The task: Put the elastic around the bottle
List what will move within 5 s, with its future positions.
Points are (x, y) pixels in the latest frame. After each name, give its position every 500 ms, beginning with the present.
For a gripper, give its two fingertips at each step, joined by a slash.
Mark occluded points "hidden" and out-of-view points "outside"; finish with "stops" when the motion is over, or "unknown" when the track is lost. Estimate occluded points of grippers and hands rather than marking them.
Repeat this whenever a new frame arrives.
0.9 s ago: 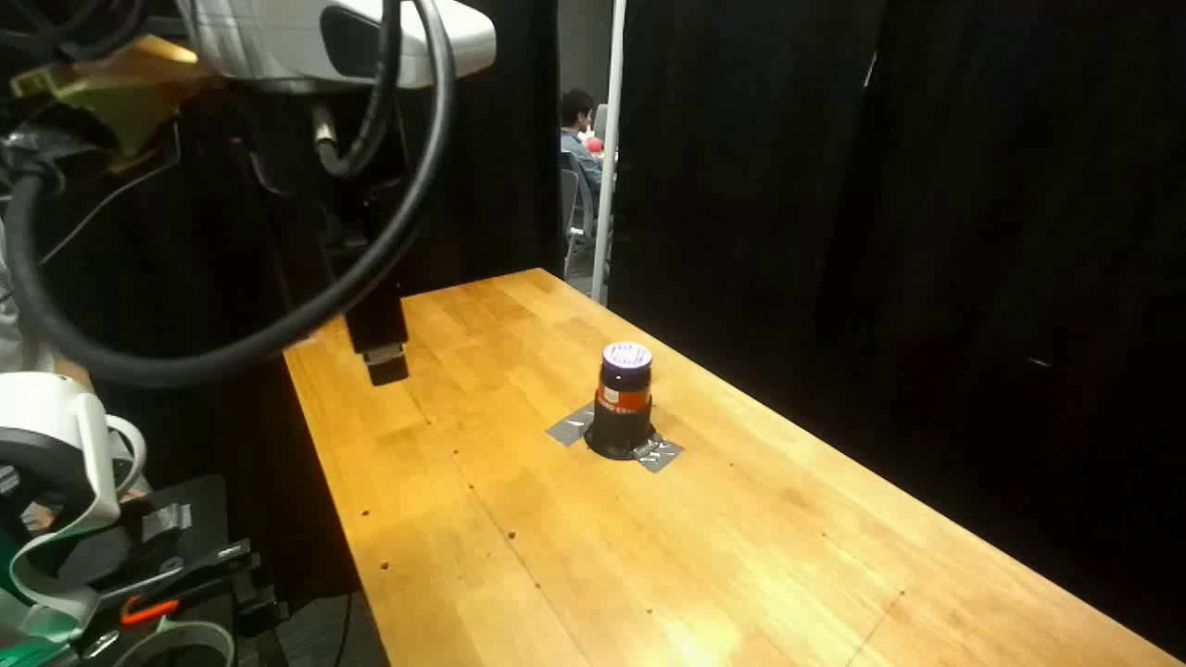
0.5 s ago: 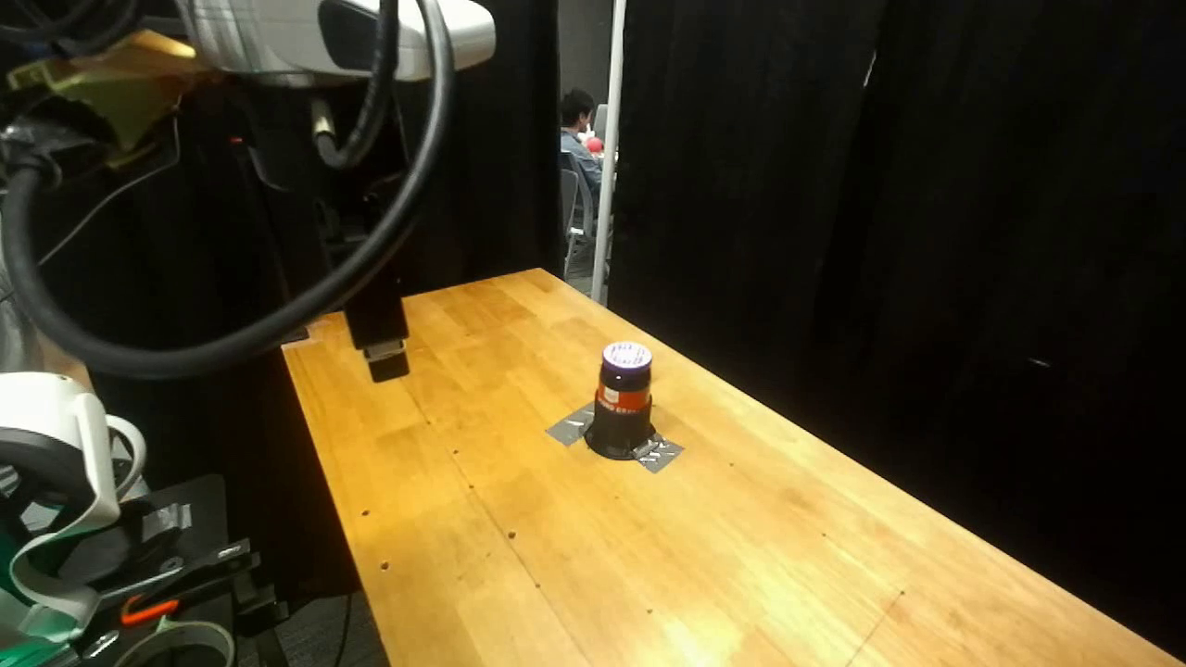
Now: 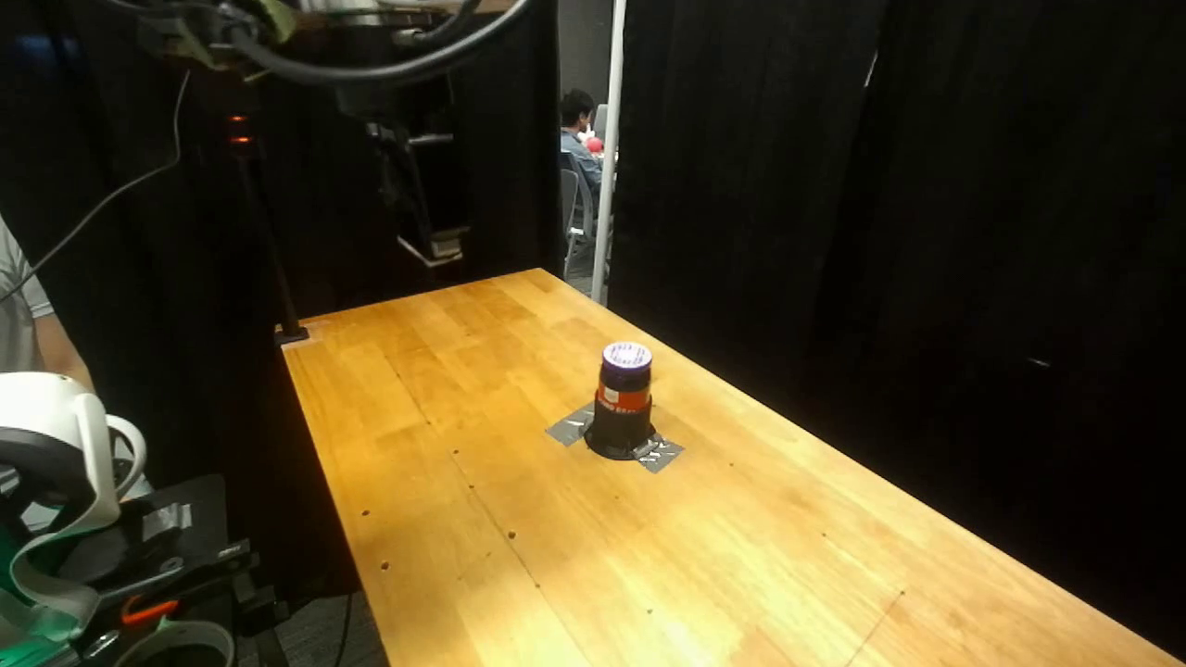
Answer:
white elastic band: (430, 250) (524, 250) (594, 297) (638, 337) (635, 359) (628, 367) (612, 375) stops
gripper: (453, 284)/(421, 253) (554, 266)/(507, 255) (635, 320)/(590, 301) (671, 360)/(628, 336) (658, 386)/(621, 355) (648, 390)/(612, 358) (625, 405)/(592, 368) (617, 412)/(588, 381) (604, 406)/(594, 398) (603, 398)/(603, 397) (609, 374)/(608, 374)

